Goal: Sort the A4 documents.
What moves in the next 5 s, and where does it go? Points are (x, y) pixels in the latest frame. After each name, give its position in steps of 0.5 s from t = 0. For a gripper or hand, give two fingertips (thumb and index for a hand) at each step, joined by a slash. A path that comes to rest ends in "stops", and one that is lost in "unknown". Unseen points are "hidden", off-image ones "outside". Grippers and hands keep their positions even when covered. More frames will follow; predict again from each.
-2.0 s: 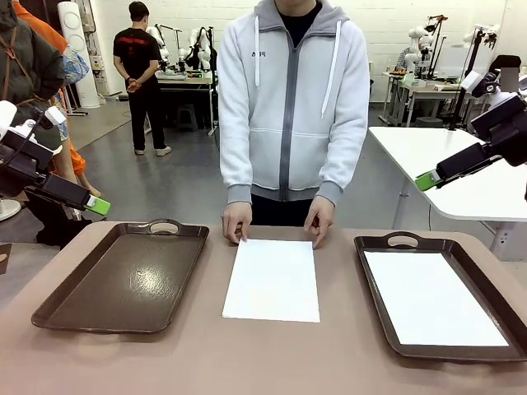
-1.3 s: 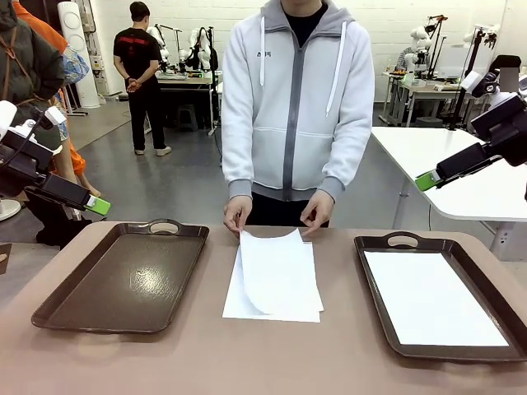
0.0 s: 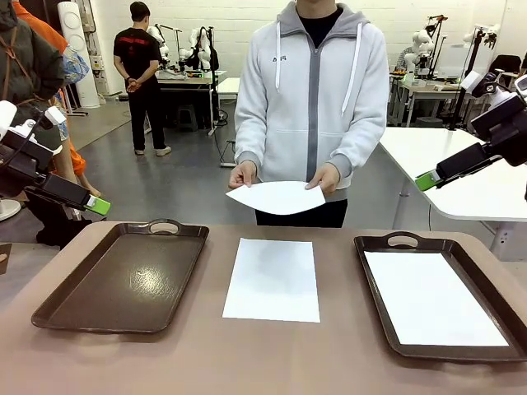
white A4 sheet: (278, 197) (281, 196) (277, 196) (267, 195) (274, 196) (281, 197) (286, 197) (285, 197) (284, 197) (280, 195) (277, 194)
hand on the left: (249, 186)/(244, 187) (249, 187)/(244, 188) (245, 187)/(240, 189) (228, 190)/(226, 195) (202, 195)/(193, 202) (176, 199)/(159, 209) (155, 203)/(132, 214) (153, 204)/(131, 215) (151, 206)/(129, 216) stops
hand on the right: (306, 188)/(315, 191) (310, 188)/(318, 191) (307, 189)/(315, 193) (304, 188)/(314, 193) (309, 188)/(319, 192) (314, 188)/(324, 192) (317, 187)/(327, 191) (313, 185)/(324, 189) (310, 183)/(320, 187) (306, 181)/(317, 185) (304, 180)/(315, 184)
robot's left gripper: (107, 210)/(90, 206) (107, 210)/(90, 206) (107, 210)/(90, 206) (107, 210)/(90, 206) (107, 210)/(90, 206) (107, 210)/(90, 206) (107, 210)/(90, 206) (107, 210)/(90, 206) (123, 220)/(104, 223) (185, 198)/(167, 220) (220, 179)/(213, 211)

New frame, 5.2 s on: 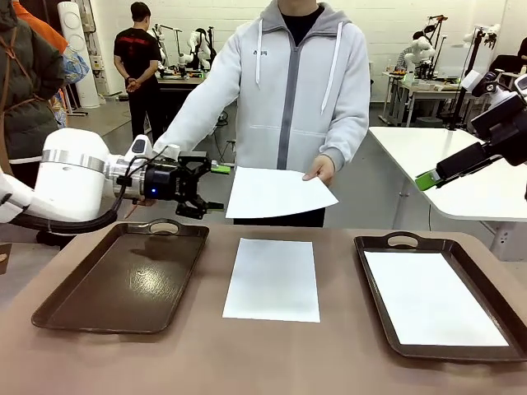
white A4 sheet: (276, 193) (274, 193) (273, 193) (270, 193) (269, 193) (269, 191) (269, 191) (272, 198) (270, 202) (269, 204) (265, 205)
hand on the right: (303, 179)/(314, 183) (302, 178)/(313, 182) (301, 178)/(312, 182) (299, 178)/(311, 182) (299, 178)/(311, 182) (298, 177)/(311, 181) (298, 176)/(311, 180) (301, 174)/(311, 179) (304, 176)/(311, 179) (305, 180)/(311, 186) (311, 189)/(316, 195)
robot's left gripper: (230, 174)/(225, 208) (250, 177)/(247, 211) (252, 175)/(250, 208) (251, 173)/(249, 203) (254, 180)/(253, 194) (251, 185)/(251, 187) stops

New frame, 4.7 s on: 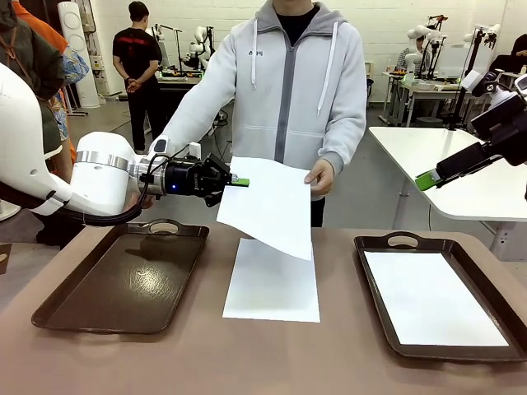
white A4 sheet: (268, 204) (262, 206) (256, 208) (234, 216) (194, 231) (170, 243) (156, 258) (147, 260) (140, 268) (133, 269) (134, 271)
hand on the left: (145, 207)/(122, 220) (144, 208)/(122, 220) (144, 209)/(122, 221) (144, 210)/(122, 222) (146, 210)/(124, 223) (147, 208)/(125, 221) (147, 207)/(126, 220) (147, 207)/(126, 220) (147, 207)/(125, 219) (154, 206)/(134, 217) (184, 204)/(171, 212)
hand on the right: (306, 181)/(310, 188) (314, 195)/(319, 200) (323, 208)/(328, 212) (326, 219)/(331, 222) (324, 223)/(329, 227) (327, 222)/(332, 225) (325, 221)/(330, 225) stops
robot's left gripper: (250, 186)/(250, 186) (250, 186)/(250, 186) (250, 186)/(250, 186) (237, 196)/(237, 196) (184, 207)/(184, 207) (169, 217)/(169, 217) (146, 238)/(146, 239) (131, 247)/(131, 248) (128, 253)/(127, 253) (122, 252)/(122, 252) (125, 255)/(124, 256)

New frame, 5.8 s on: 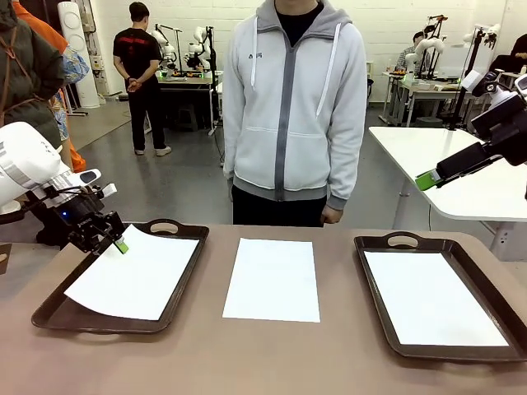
hand on the left: (233, 201)/(231, 204) (234, 214)/(229, 218) (234, 216)/(228, 220) (233, 215)/(227, 220) (234, 215)/(228, 219) (234, 215)/(229, 219) (233, 215)/(228, 219) (233, 215)/(227, 219) (232, 215)/(226, 220) (216, 194)/(209, 199) (238, 229)/(231, 234)
hand on the right: (322, 219)/(328, 222) (318, 222)/(324, 226) (319, 223)/(325, 226) (321, 222)/(327, 225) (322, 221)/(328, 224) (321, 221)/(327, 224) (320, 221)/(325, 224) (318, 222)/(324, 225) (316, 223)/(322, 227) (327, 205)/(331, 211) (312, 228)/(318, 240)
robot's left gripper: (126, 251)/(108, 259) (123, 246)/(97, 257) (126, 245)/(99, 257) (125, 246)/(98, 258) (125, 246)/(98, 258) (148, 215)/(122, 218) (126, 175)/(111, 172) (111, 171)/(99, 162) (102, 163)/(89, 156) (104, 167)/(92, 161) (104, 167)/(92, 162)

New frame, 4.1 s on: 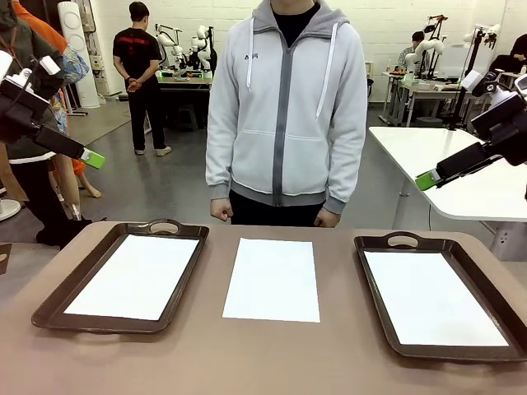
white A4 sheet: (273, 280) (273, 280) (273, 280) (273, 278) (273, 276) (269, 251) (264, 226) (263, 207) (275, 207) stops
hand on the left: (231, 216)/(226, 220) (212, 188)/(205, 193) (245, 239)/(237, 244) (243, 234)/(237, 239) (241, 230)/(236, 233) (240, 217)/(234, 221) (238, 205)/(232, 208) (245, 196)/(237, 198) (249, 199)/(244, 200) stops
hand on the right: (315, 223)/(321, 227) (329, 201)/(333, 207) (308, 235)/(314, 249) (307, 231)/(313, 246) (306, 227)/(313, 244) (300, 216)/(308, 228) (295, 206)/(303, 213) (297, 197)/(306, 201) stops

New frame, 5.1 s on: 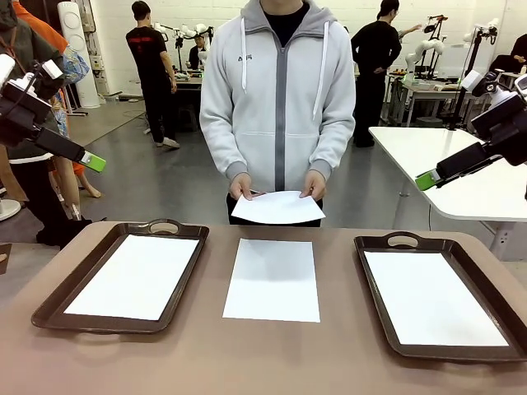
white A4 sheet: (278, 207) (276, 206) (277, 206) (274, 211) (263, 217) (255, 216) (254, 214) (254, 212) (258, 211) (260, 211) (263, 214)
hand on the left: (250, 199)/(245, 200) (249, 197)/(245, 198) (249, 196)/(243, 198) (242, 197)/(235, 199) (233, 199)/(226, 201) (229, 199)/(224, 200) (232, 196)/(225, 197) (235, 193)/(227, 195) (236, 193)/(229, 194) stops
hand on the right: (301, 197)/(310, 200) (300, 196)/(309, 199) (300, 194)/(310, 198) (341, 207)/(357, 213) (379, 222)/(409, 236) (382, 222)/(413, 235) (386, 224)/(416, 236) (390, 225)/(419, 237) (391, 225)/(421, 237) stops
robot's right gripper: (435, 183)/(418, 185) (435, 183)/(418, 185) (435, 183)/(418, 185) (435, 183)/(418, 185) (435, 183)/(418, 185) (435, 183)/(418, 185) (435, 183)/(418, 185) (404, 201)/(393, 192) (364, 191)/(363, 170) (339, 198)/(339, 173) (316, 218)/(315, 191)

